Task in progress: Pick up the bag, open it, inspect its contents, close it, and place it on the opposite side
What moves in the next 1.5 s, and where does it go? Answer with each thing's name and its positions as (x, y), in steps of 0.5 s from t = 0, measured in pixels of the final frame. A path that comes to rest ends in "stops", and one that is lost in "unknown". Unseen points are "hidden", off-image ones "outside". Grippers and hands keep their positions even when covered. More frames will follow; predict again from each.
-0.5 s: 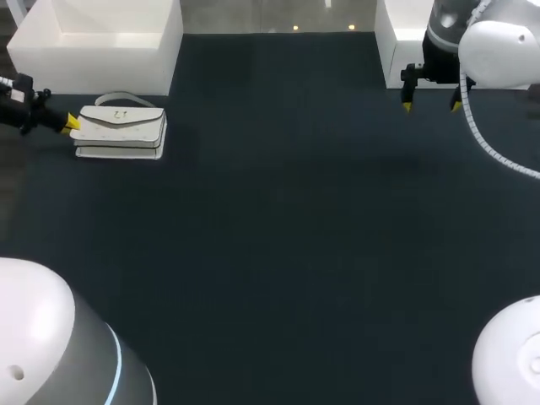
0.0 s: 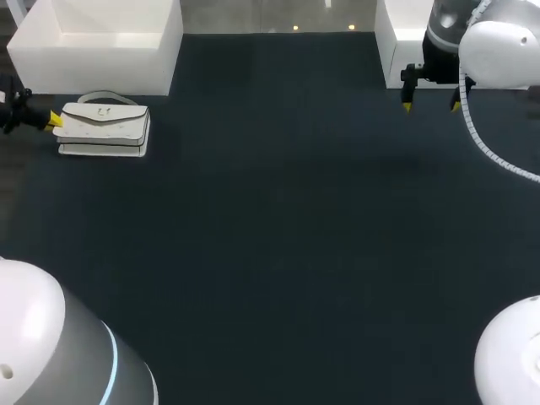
robot's left gripper: (56, 123) (48, 121) (43, 118) (36, 111)

